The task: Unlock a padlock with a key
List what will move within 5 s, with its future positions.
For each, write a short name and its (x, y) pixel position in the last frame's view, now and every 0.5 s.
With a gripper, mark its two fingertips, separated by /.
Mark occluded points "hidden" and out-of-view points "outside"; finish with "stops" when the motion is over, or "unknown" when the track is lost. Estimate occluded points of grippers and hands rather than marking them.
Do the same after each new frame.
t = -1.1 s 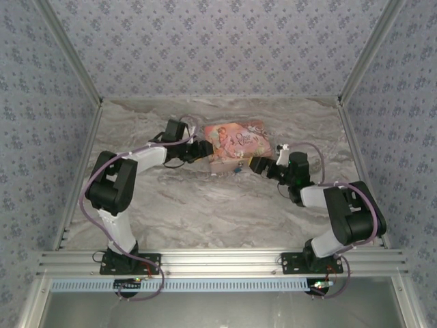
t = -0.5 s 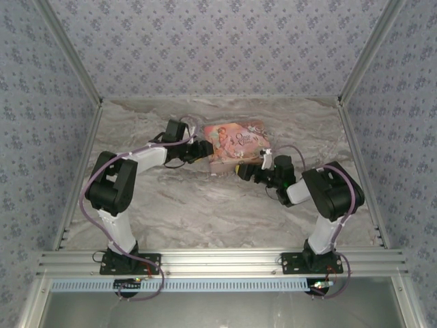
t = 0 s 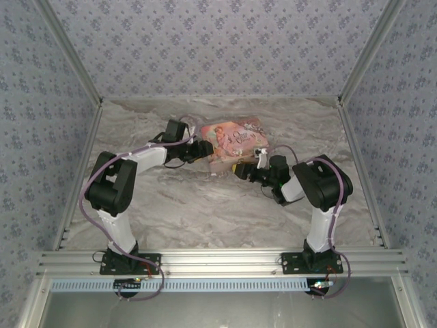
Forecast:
pink illustrated box: (235, 143) (235, 144) (234, 144) (232, 145) (230, 144) (226, 144) stops
small blue padlock with key: hidden hidden (236, 170) (238, 171) (241, 162) (247, 158) (251, 169) (247, 208) (249, 212) stops
robot's left gripper: (204, 155)/(213, 151) (204, 155)/(213, 151) (204, 155)/(213, 151) (202, 158)/(212, 154) (204, 161)/(213, 156) (199, 161)/(209, 155) (181, 147)/(196, 141) (152, 144)/(172, 137) (141, 147)/(163, 140) (112, 170)/(137, 160) (111, 166)/(135, 158)
robot's right gripper: (233, 165)/(239, 165) (234, 164)/(238, 164) (237, 165)/(237, 165) (241, 165)/(241, 165) (244, 162)/(244, 162) (251, 149)/(251, 149) (253, 159)/(253, 159) (247, 201)/(248, 201) (245, 193)/(260, 192) (282, 171)/(307, 171) (289, 158)/(313, 158)

